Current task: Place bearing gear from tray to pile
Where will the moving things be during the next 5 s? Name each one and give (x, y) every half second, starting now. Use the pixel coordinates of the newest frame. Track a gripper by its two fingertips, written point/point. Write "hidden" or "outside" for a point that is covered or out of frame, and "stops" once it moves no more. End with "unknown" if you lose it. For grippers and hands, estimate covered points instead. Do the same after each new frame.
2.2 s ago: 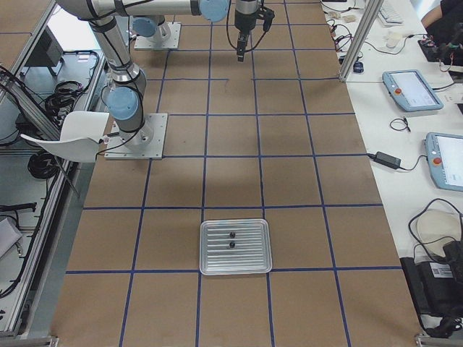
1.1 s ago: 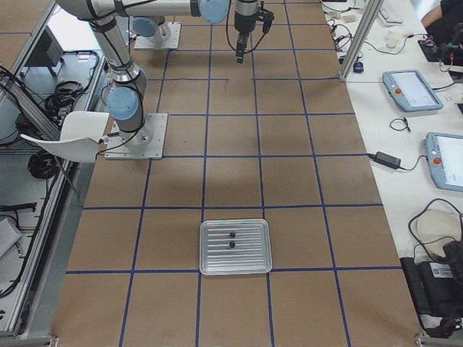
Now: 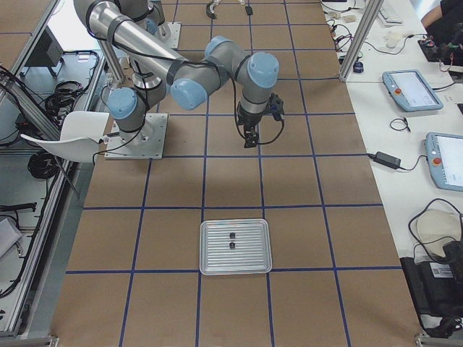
small black bearing gear: (232, 234) (232, 234) (232, 234) (232, 234) (232, 234) (232, 234) (232, 234) (232, 234) (240, 222) (252, 201) (262, 177)
robot's right gripper: (241, 123)/(247, 144) (240, 176)/(253, 196) (239, 209)/(257, 224) (231, 221)/(251, 233) (228, 227)/(248, 238) (228, 228)/(248, 237) (228, 230)/(246, 238) (229, 232)/(244, 239) (231, 235)/(237, 238) (239, 220)/(245, 223) (264, 174)/(269, 177)

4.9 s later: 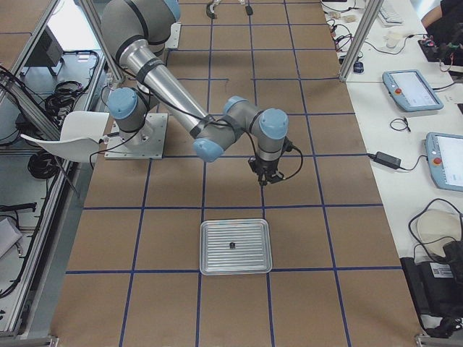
small black bearing gear: (263, 184) (262, 136) (261, 88) (250, 73) (245, 73) hidden hidden hidden hidden (243, 76) (243, 76)
robot's left gripper: outside outside outside outside outside outside outside/(243, 2) (245, 19)/(245, 29) (243, 47)/(243, 58) (244, 59)/(243, 69) (242, 66)/(242, 77)
robot's right gripper: (261, 182)/(266, 185) (275, 120)/(278, 123) (264, 83)/(265, 86) (248, 70)/(249, 73) (243, 73)/(244, 76) (246, 69)/(248, 75) (259, 69)/(261, 81) (277, 99)/(274, 113) (271, 138)/(268, 156) (249, 180)/(247, 202) (236, 214)/(234, 237)

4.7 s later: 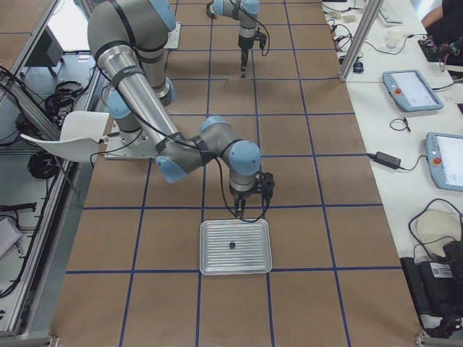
small black bearing gear: (243, 76) (243, 76) (243, 76) (243, 76) (243, 76) (243, 74) (245, 49) (246, 23) hidden hidden hidden
small black bearing gear: (232, 245) (232, 245) hidden hidden hidden hidden hidden hidden hidden hidden (268, 109)
robot's left gripper: (244, 62)/(244, 72) (242, 68)/(242, 78) (242, 71)/(242, 78) (243, 71)/(243, 79) (243, 73)/(243, 79) (244, 74)/(244, 77) (249, 55)/(249, 58) (249, 24)/(247, 26) (243, 4)/(242, 6) (242, 4)/(240, 6) (241, 3)/(238, 6)
robot's right gripper: (241, 192)/(239, 215) (235, 220)/(232, 244) (233, 228)/(230, 250) (236, 237)/(233, 257) (235, 239)/(233, 254) (233, 240)/(231, 251) (230, 243)/(229, 249) (232, 238)/(231, 245) (245, 209)/(244, 215) (270, 150)/(269, 155) (268, 95)/(267, 99)

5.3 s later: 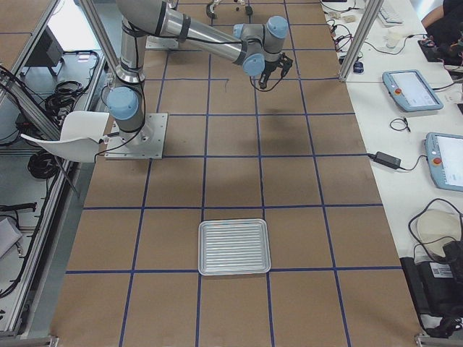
small black bearing gear: (262, 87) (248, 78) (239, 72) (240, 72) (240, 72) (240, 72) hidden hidden hidden hidden hidden
robot's left gripper: outside/(236, 3) outside/(235, 1) outside/(239, 1) outside/(242, 5) (246, 19)/(247, 28) (243, 48)/(244, 58) (239, 62)/(241, 72) (239, 65)/(241, 75) (240, 66)/(239, 76) (241, 67)/(240, 77) (241, 72)/(241, 76)
robot's right gripper: (257, 78)/(256, 82) (242, 71)/(241, 74) (242, 66)/(239, 74) (258, 65)/(254, 79) (256, 66)/(253, 82) (250, 54)/(246, 71) (246, 61)/(243, 76) (244, 61)/(242, 76) (241, 56)/(241, 70) stops

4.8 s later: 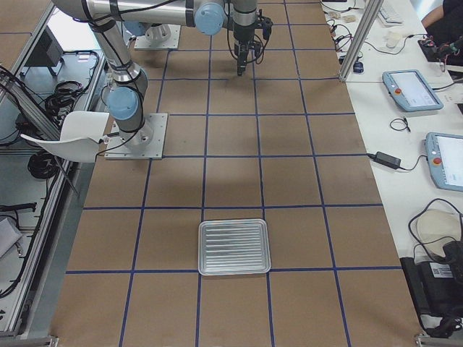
robot's left gripper: (241, 70)/(241, 77) (242, 72)/(241, 75) (245, 59)/(244, 62) (247, 23)/(245, 25) (243, 6)/(240, 7) (245, 5)/(242, 6) (241, 6)/(238, 7) (241, 4)/(236, 7) (242, 0)/(237, 3) outside outside

